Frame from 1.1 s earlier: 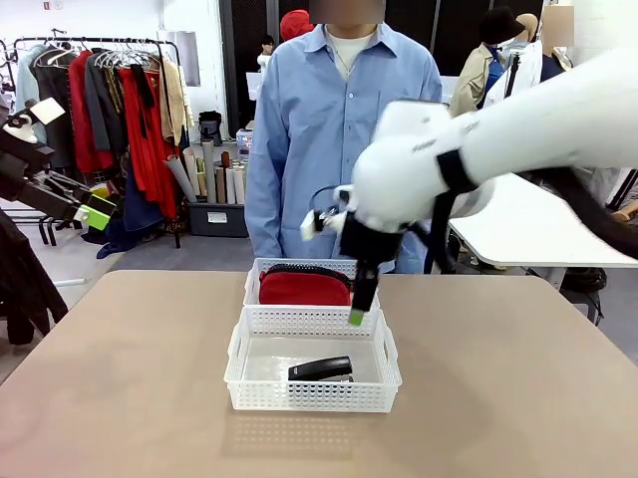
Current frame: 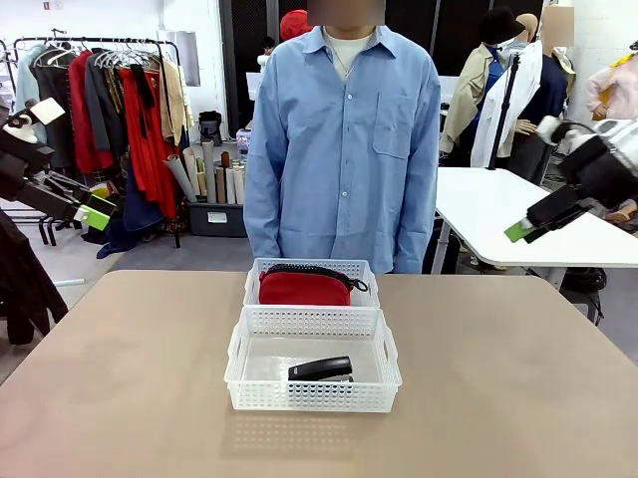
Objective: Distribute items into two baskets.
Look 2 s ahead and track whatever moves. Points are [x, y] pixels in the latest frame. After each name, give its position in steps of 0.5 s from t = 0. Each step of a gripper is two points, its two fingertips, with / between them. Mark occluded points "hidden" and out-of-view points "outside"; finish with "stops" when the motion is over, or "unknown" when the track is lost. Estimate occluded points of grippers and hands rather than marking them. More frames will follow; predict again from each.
robot's right gripper: [525, 240]/[509, 237] [547, 242]/[536, 234] [560, 250]/[552, 245] [564, 250]/[557, 247] [565, 251]/[558, 248]

